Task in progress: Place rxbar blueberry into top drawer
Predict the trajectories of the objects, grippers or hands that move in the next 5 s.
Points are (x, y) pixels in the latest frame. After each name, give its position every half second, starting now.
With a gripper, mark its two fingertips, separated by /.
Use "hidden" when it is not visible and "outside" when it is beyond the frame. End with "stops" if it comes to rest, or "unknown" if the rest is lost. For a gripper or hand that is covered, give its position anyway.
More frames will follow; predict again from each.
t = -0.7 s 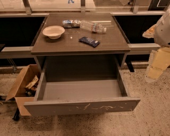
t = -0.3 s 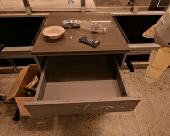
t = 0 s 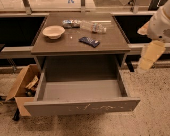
robot gripper: (141, 71)/(139, 32) (122, 58)/(126, 28) (114, 54)/(122, 27) (108, 51)/(119, 30) (100, 46)/(114, 32) (92, 44)/(107, 29) (87, 43)/(102, 29) (83, 44)/(98, 31) (82, 45)/(97, 34) (83, 45)/(96, 36) (86, 43)/(95, 37)

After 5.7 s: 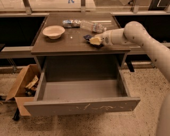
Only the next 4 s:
dark blue rxbar blueberry bar: (93, 41) (99, 43) (105, 52) (103, 56) (101, 59) (98, 73) (93, 82) (91, 84) (90, 88)
robot gripper: (90, 41)/(95, 36) (96, 43)/(101, 38) (102, 53)/(106, 47) (100, 56)/(103, 50) (98, 60)/(101, 54) (95, 73)/(98, 67) (91, 83)/(93, 76) (89, 86)/(90, 79) (87, 89)/(89, 79)

